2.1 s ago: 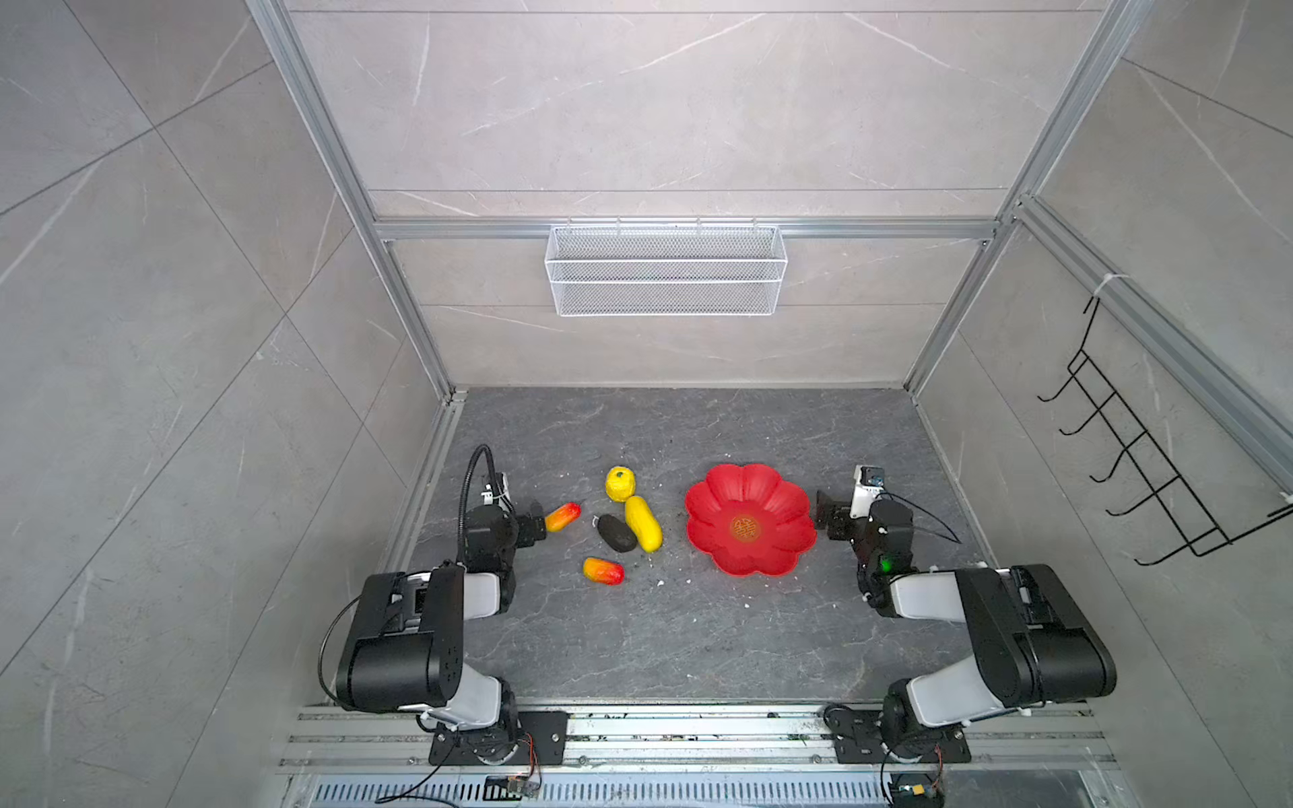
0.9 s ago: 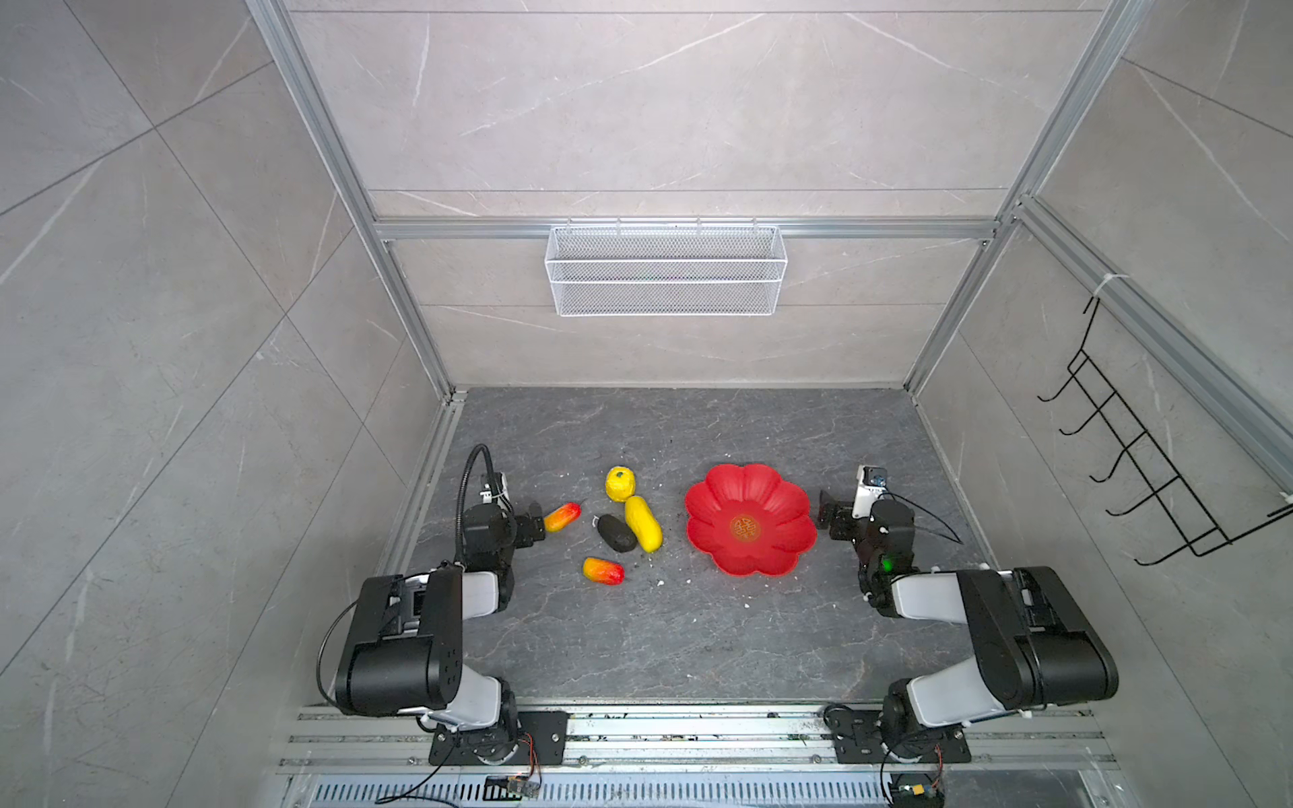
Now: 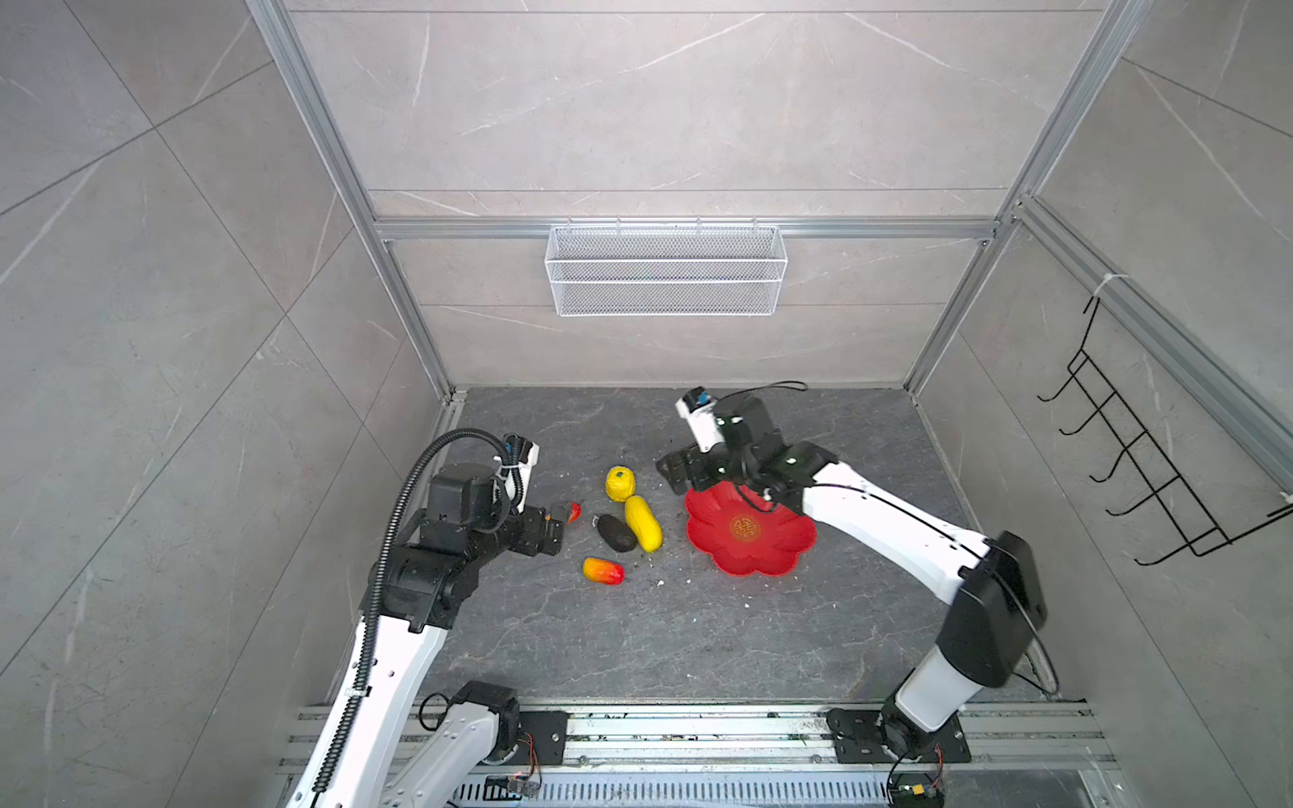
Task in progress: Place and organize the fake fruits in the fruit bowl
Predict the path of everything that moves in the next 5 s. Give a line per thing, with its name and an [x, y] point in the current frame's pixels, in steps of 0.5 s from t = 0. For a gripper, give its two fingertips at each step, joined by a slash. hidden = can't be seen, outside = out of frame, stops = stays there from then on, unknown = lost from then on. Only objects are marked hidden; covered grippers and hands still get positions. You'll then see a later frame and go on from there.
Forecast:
long yellow fruit: [642, 523] [642, 523] [644, 522] [646, 520] [682, 490] [766, 505] [767, 513] stops
right gripper: [671, 491]/[659, 463] [628, 521]/[649, 507] [629, 524]/[654, 510] [633, 525]/[656, 513] [672, 497]/[694, 486] [756, 507]/[780, 499] [757, 514]/[781, 506] [754, 515]/[779, 507] [743, 495]/[778, 485] [651, 478]/[682, 465] [604, 490]/[636, 476]

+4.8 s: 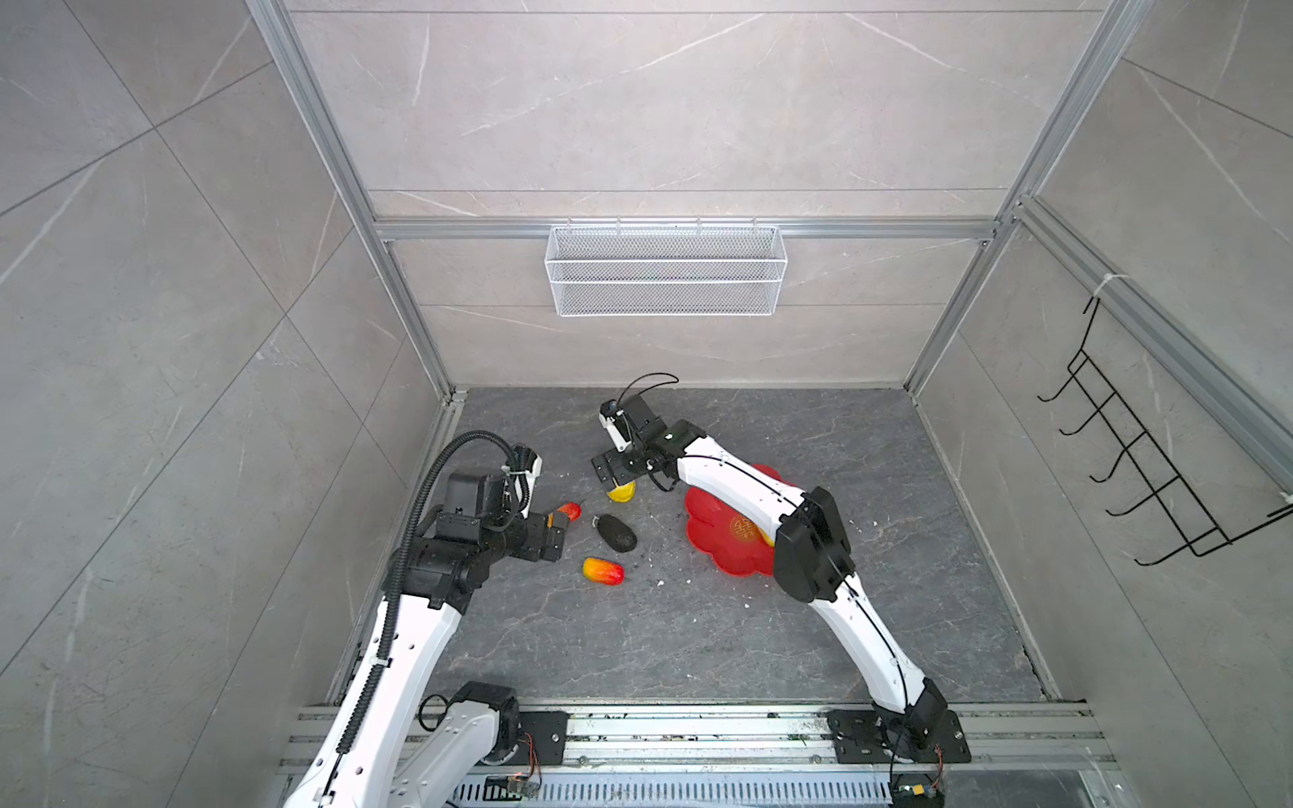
yellow apple: [620, 483] [620, 483] hidden hidden hidden hidden [735, 509] stops
right gripper: [602, 487]/[634, 473] [608, 495]/[638, 481] [624, 482]/[650, 468] [673, 495]/[698, 482] [729, 519]/[756, 509] [726, 516]/[757, 506] [724, 514]/[757, 503] [683, 525]/[715, 512] [632, 540]/[662, 524] [606, 547]/[629, 530] [616, 541]/[636, 524]

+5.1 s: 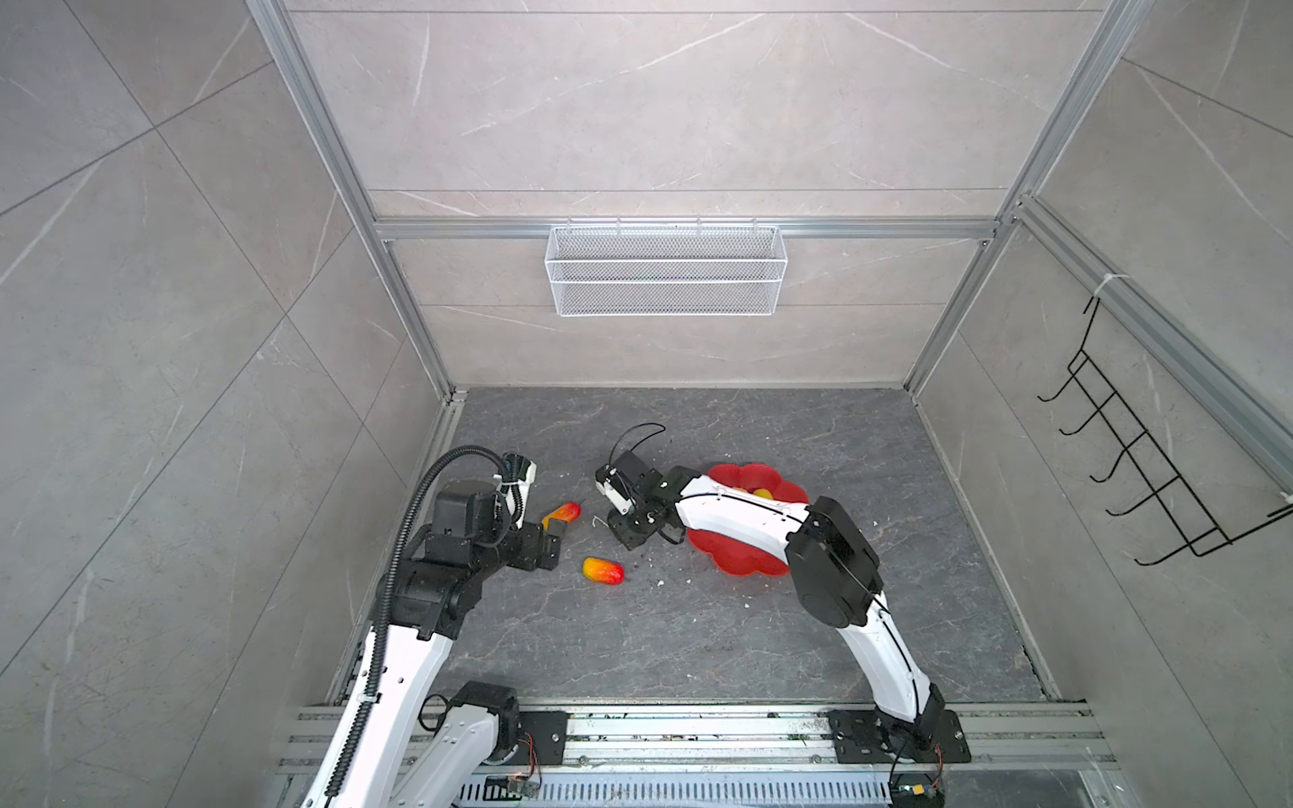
dark avocado: [624, 525] [723, 501] [748, 530] [752, 545] [752, 543] [750, 541] [751, 539] [752, 539] [752, 539] hidden hidden
right gripper: [618, 539]/[638, 523] [721, 520]/[743, 504] [743, 546]/[765, 531] [745, 559]/[768, 543] [744, 558]/[766, 541] [740, 558]/[768, 539] [738, 548]/[770, 530] [649, 553]/[677, 535] [612, 576]/[624, 556] [603, 578]/[613, 556] [581, 585]/[596, 564]

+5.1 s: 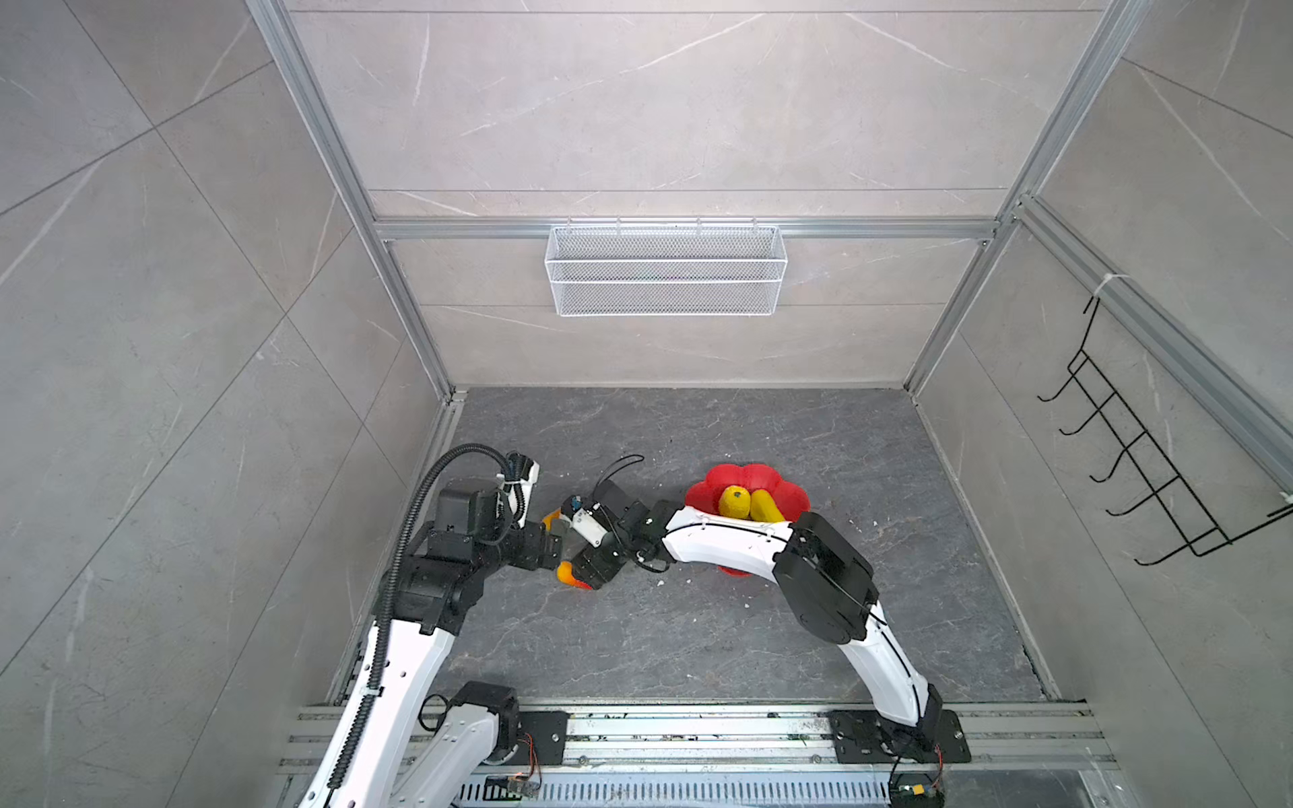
red-orange mango: [576, 576] [574, 574] [597, 572] [693, 530] [719, 519] [717, 523] [717, 522] [717, 520] [717, 519] [717, 519] hidden
right gripper: [578, 586]/[594, 566] [571, 589]/[587, 567] [598, 588]/[612, 568] [693, 550]/[712, 533] [713, 537]/[734, 521] [706, 537]/[730, 521] [703, 535]/[732, 518] [664, 540]/[693, 522] [604, 541]/[632, 521] [555, 528]/[581, 510] [562, 531]/[573, 504]

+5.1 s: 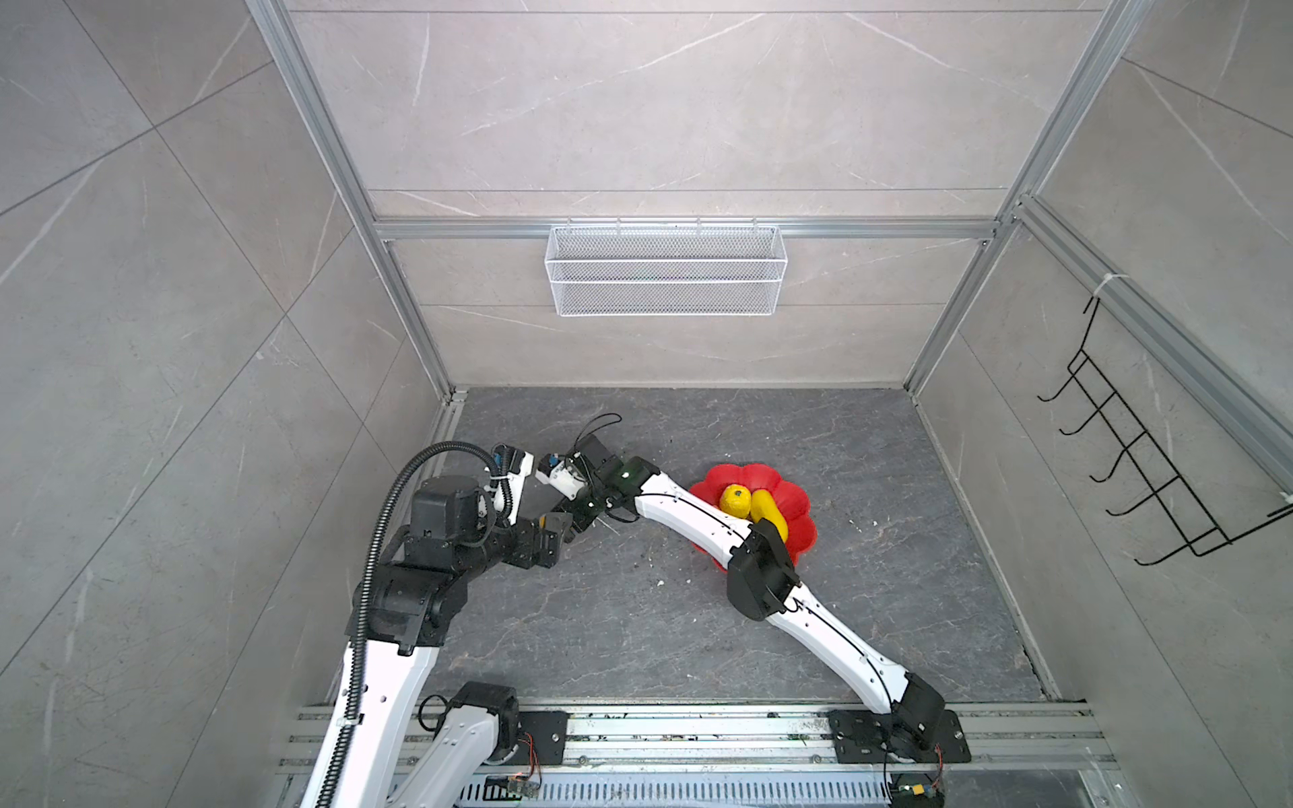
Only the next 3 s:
red-orange mango: [562, 517] [568, 505] [576, 471] [673, 510] [733, 559] stops
left gripper: [560, 517]/[564, 547] [558, 521]/[560, 551] [566, 511]/[566, 541] [571, 515]/[569, 544] [572, 520]/[570, 548] [571, 516]/[570, 544] [566, 483]/[569, 514]
right gripper: [564, 531]/[572, 503] [572, 521]/[580, 497] [580, 491]/[596, 471] [677, 532]/[697, 515] [731, 579]/[755, 563] [740, 563]/[765, 541] [827, 501]/[829, 465]

